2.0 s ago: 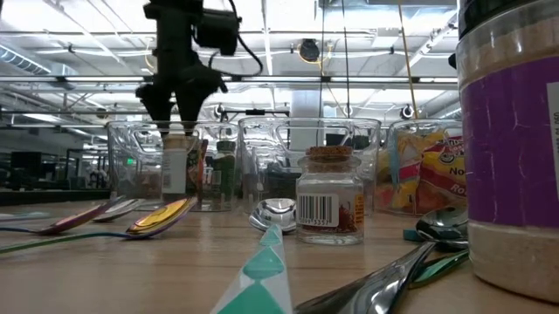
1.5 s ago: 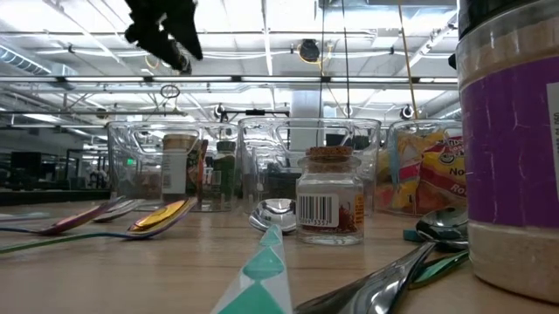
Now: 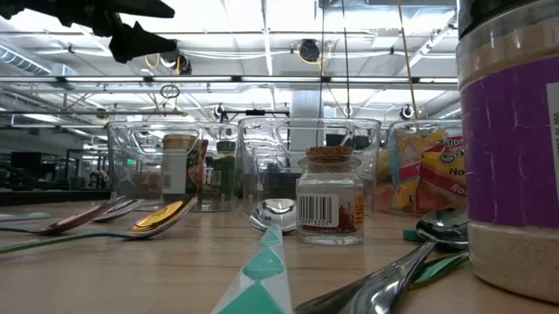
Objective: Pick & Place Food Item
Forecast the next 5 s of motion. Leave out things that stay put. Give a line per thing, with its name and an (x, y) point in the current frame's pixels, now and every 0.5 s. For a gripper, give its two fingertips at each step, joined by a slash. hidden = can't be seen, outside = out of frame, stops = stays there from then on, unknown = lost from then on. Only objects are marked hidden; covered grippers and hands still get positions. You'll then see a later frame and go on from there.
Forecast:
robot's right gripper: (455, 32)/(455, 32) outside outside outside outside outside outside outside outside outside outside

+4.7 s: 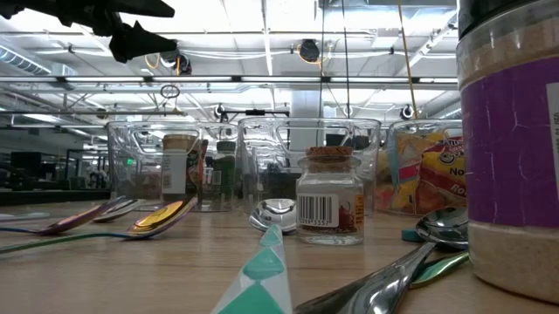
white-lidded spice jar: hidden hidden hidden hidden hidden (417, 6) (366, 10) (352, 24) (353, 27) (356, 25) (360, 15)
robot's left gripper: (179, 44)/(177, 13) (179, 45)/(177, 13) (179, 44)/(177, 13) (179, 45)/(177, 13) (179, 45)/(177, 13) (179, 43)/(177, 11) (215, 44)/(213, 0) (302, 35)/outside (364, 59)/(378, 22) (372, 50)/(381, 28) (378, 22)/(388, 2)
robot's right gripper: outside outside/(556, 200) outside/(545, 212) outside/(521, 200) outside/(512, 84) outside/(411, 11) outside/(357, 21) (363, 16)/(346, 38) (363, 19)/(345, 39) (362, 26)/(346, 45) (393, 21)/(374, 41)

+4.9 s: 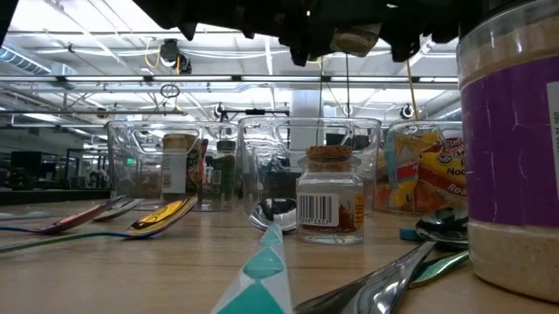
white-lidded spice jar: (360, 17) (361, 7) (360, 7) (361, 6) (362, 6) (362, 9) (364, 11) (378, 29) (379, 55) (374, 46) (357, 13)
robot's left gripper: (378, 26)/(387, 5) (376, 14)/outside (377, 18)/outside (377, 20)/outside (381, 13)/outside (378, 18)/outside (378, 21)/outside (325, 55)/(332, 32) (347, 14)/outside (368, 40)/(378, 13) outside
robot's right gripper: (373, 26)/(357, 45) (408, 11)/(391, 29) (390, 6)/(374, 29) (383, 8)/(367, 32) outside/(369, 6) outside/(349, 20) outside/(343, 15) (374, 25)/(362, 47) (369, 62)/(359, 79) (370, 68)/(360, 84) (376, 49)/(359, 82)

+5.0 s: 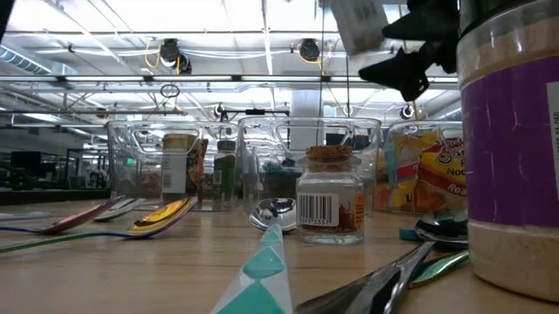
white-lidded spice jar: (356, 10) (261, 56) (224, 124) (229, 148) (234, 161) (237, 173) stops
brown-lidded spice jar: (179, 168) (179, 168) (186, 169) (197, 169) stops
clear bin of spices: (173, 167) (173, 167) (183, 167) (199, 167) stops
clear plastic bin: (309, 167) (309, 167) (319, 167) (333, 167) stops
robot's left gripper: outside (253, 30)/(259, 18) (230, 104)/(240, 98) (228, 112)/(238, 107) (234, 144)/(247, 141) (236, 142)/(257, 134) (245, 87)/(261, 68) (244, 85)/(257, 63) stops
robot's right gripper: (380, 46)/(359, 83) (401, 4)/(371, 53) (395, 10)/(370, 57) (395, 12)/(370, 58) (395, 12)/(370, 58) (395, 12)/(370, 58) outside/(369, 49) outside/(393, 54) outside outside outside

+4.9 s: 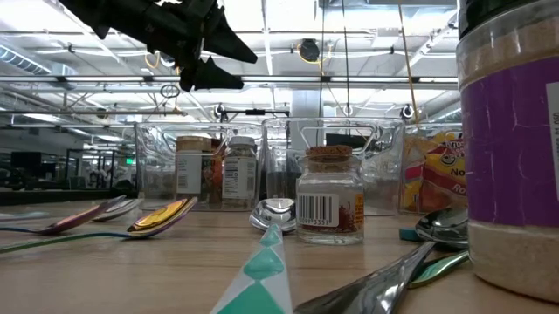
orange spice bottle with black cap: hidden hidden hidden hidden (367, 58) (337, 37) (330, 34) (308, 6) (310, 11) (313, 8) (315, 6)
robot's left gripper: (245, 85)/(258, 60) (245, 85)/(258, 60) (245, 85)/(258, 59) (274, 77)/(278, 31) (333, 59)/(334, 13) (357, 78)/(363, 42) (363, 40)/(365, 23) outside outside outside outside
robot's right gripper: outside outside outside (507, 14)/(485, 43) (389, 42)/(377, 59) (370, 24)/(357, 41) (411, 39)/(396, 63) (386, 35)/(380, 57) (369, 20)/(362, 56) outside/(314, 33) (312, 1)/(311, 24)

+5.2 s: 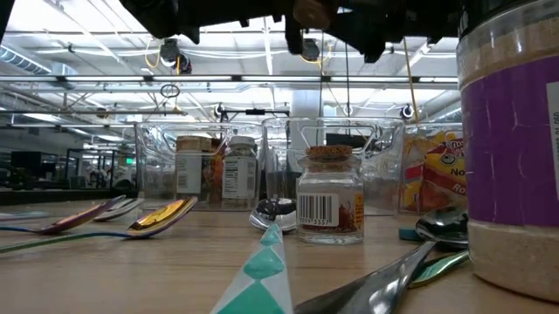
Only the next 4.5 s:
orange spice bottle with black cap: (316, 4) (285, 41) (212, 142) (141, 196) (110, 198) (157, 199) (194, 199) (190, 200) (185, 200) (209, 201)
corked glass saffron jar: (329, 196) (329, 196) (362, 197) (385, 197) stops
spoon with teal and white handle: (264, 260) (264, 260) (205, 248) (166, 241) (166, 242) (166, 246) (166, 249) (166, 253) (166, 255) (170, 259)
iridescent gold spoon: (109, 229) (109, 229) (79, 224) (52, 221) (42, 222) stops
iridescent purple spoon: (63, 222) (63, 222) (43, 221) (27, 220) stops
robot's left gripper: outside outside outside (275, 43)/(281, 13) (191, 123)/(134, 100) (197, 201)/(117, 218) (197, 207)/(170, 214) (212, 168)/(200, 173) (265, 121)/(205, 140) (266, 170)/(184, 201)
robot's right gripper: (311, 11)/(310, 33) (311, 40)/(310, 51) (311, 56)/(311, 57) (312, 58)/(311, 61) (312, 61)/(312, 65) stops

